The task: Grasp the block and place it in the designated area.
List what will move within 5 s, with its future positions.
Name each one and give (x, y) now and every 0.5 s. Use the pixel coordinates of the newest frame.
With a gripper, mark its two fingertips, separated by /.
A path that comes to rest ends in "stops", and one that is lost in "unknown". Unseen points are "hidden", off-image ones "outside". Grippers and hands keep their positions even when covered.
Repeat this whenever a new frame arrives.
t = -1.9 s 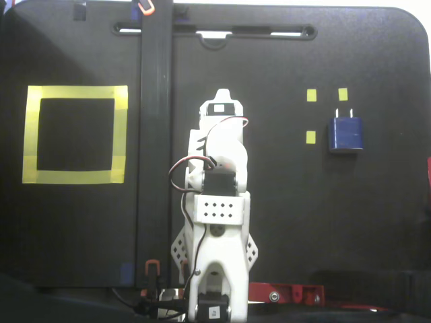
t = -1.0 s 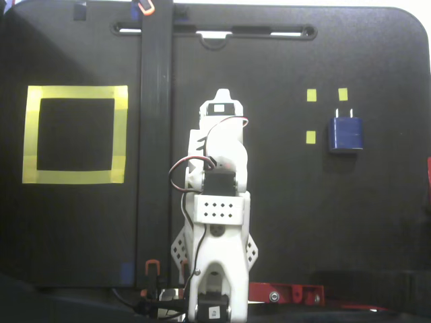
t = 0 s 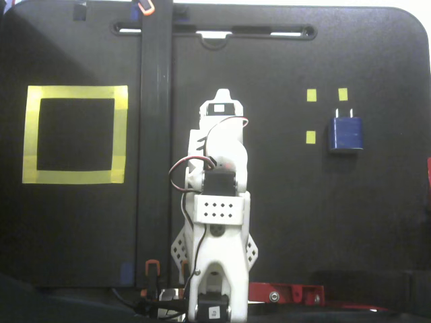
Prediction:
white robot gripper: (223, 90)/(223, 94) (268, 99)/(266, 104) (300, 116)/(297, 120) (319, 134)/(315, 137) (322, 131)/(318, 134) (330, 124)/(326, 127) (337, 119)/(333, 122) (341, 119)/(337, 122) (346, 124)/(337, 121) (355, 129)/(335, 121) (361, 127)/(331, 122)

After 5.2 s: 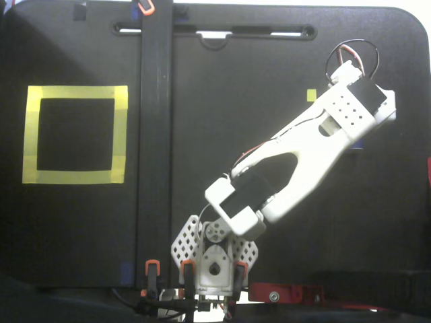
white robot gripper: (362, 124)/(330, 122) (364, 121)/(330, 124) (366, 124)/(331, 125) (369, 127)/(332, 126) (370, 130)/(332, 129) (368, 133)/(330, 133) (367, 134)/(329, 134) (364, 135)/(329, 135) (362, 134)/(329, 135) (362, 134)/(329, 135) (364, 130)/(332, 131)

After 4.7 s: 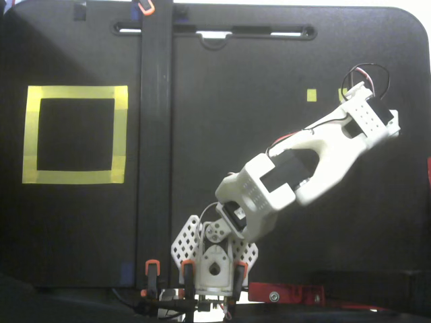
blue USB wall charger: hidden hidden hidden hidden hidden hidden (131, 72) (93, 97) (75, 113) (75, 120) (77, 126)
white robot gripper: (362, 134)/(329, 135) (366, 128)/(334, 129) (365, 115)/(332, 118) (364, 103)/(331, 106) (334, 81)/(302, 90) (258, 51)/(229, 71) (140, 73)/(160, 68) (77, 100)/(110, 96) (59, 114)/(92, 115) (59, 121)/(92, 122) (61, 126)/(94, 127)

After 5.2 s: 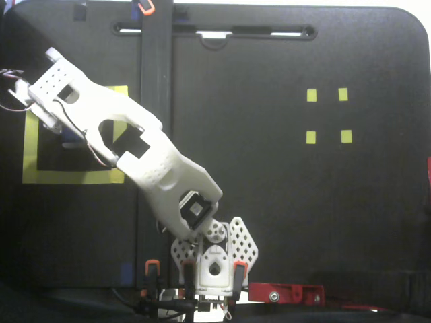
white robot gripper: (62, 129)/(94, 129) (61, 129)/(94, 129) (33, 131)/(94, 128) (26, 123)/(90, 119) (24, 119)/(86, 114) (62, 114)/(84, 112) (77, 112)/(84, 112) (79, 108)/(86, 108) (91, 97)/(96, 97) (152, 65)/(158, 64) (231, 34)/(237, 35)

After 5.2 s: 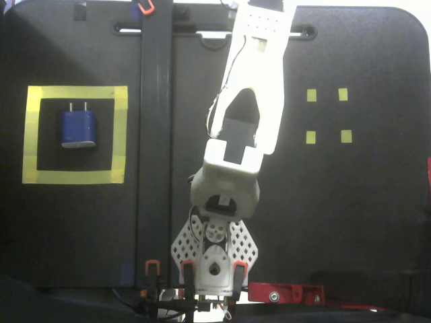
white robot gripper: (259, 27)/(264, 28) (250, 12)/(253, 15) (241, 6)/(242, 11) (232, 41)/(232, 47) (224, 75)/(224, 80) (220, 87)/(220, 93) stops

